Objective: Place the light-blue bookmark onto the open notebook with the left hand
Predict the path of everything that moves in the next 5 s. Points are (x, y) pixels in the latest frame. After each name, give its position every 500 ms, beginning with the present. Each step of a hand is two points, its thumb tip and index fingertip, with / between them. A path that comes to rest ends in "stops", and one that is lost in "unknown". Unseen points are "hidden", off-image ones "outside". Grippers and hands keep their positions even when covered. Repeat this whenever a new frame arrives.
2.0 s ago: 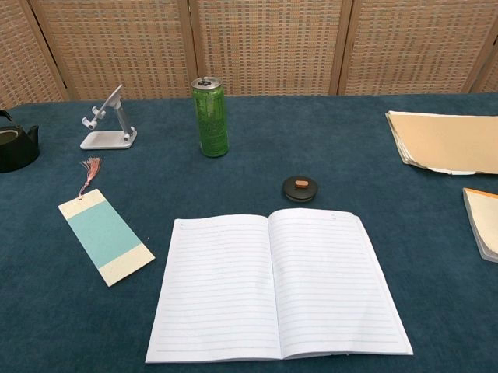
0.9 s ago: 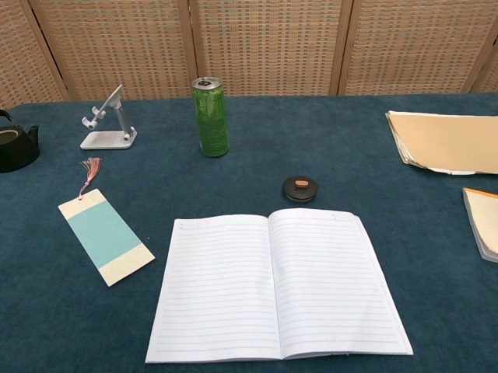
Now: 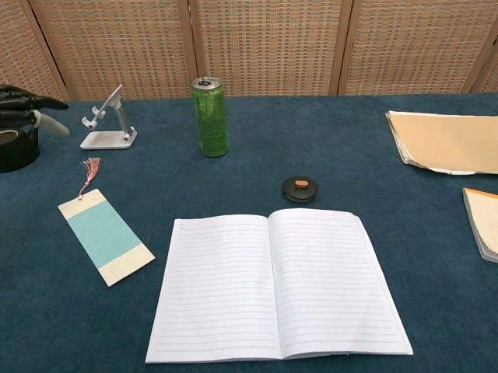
light-blue bookmark with pink tassel: (103, 233) (103, 233) (103, 233) (103, 233) (103, 233) (103, 233) (103, 233) (102, 235) (103, 232) (151, 201) (209, 232)
five-fingered robot hand: (0, 204)/(67, 134) (30, 223)/(89, 180) (54, 236)/(112, 200) (64, 242)/(119, 207) (72, 247)/(124, 214) (76, 249)/(127, 219) (77, 250)/(128, 220) (79, 249)/(125, 221) (81, 245)/(128, 218) (127, 210)/(174, 184) (183, 234)/(234, 214)

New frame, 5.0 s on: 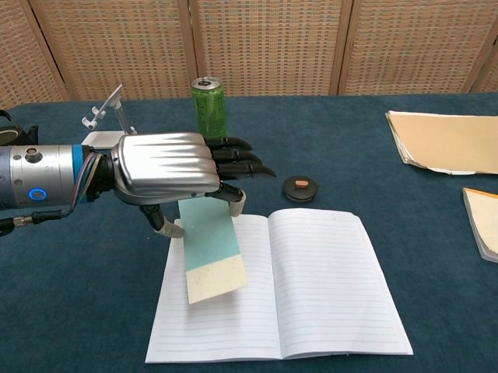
light-blue bookmark with pink tassel: (209, 232) (229, 262) (231, 281) (237, 277) (237, 277) (237, 277) (244, 279) (248, 280) stops
five-fingered robot hand: (183, 234)/(234, 214) (201, 259)/(254, 242) (205, 275)/(261, 263) (215, 267)/(305, 239) (193, 239)/(267, 235) (174, 243)/(240, 248) (179, 260)/(241, 266) (180, 256)/(242, 263) (181, 256)/(244, 263) (188, 257)/(249, 263) (167, 168)/(228, 148)

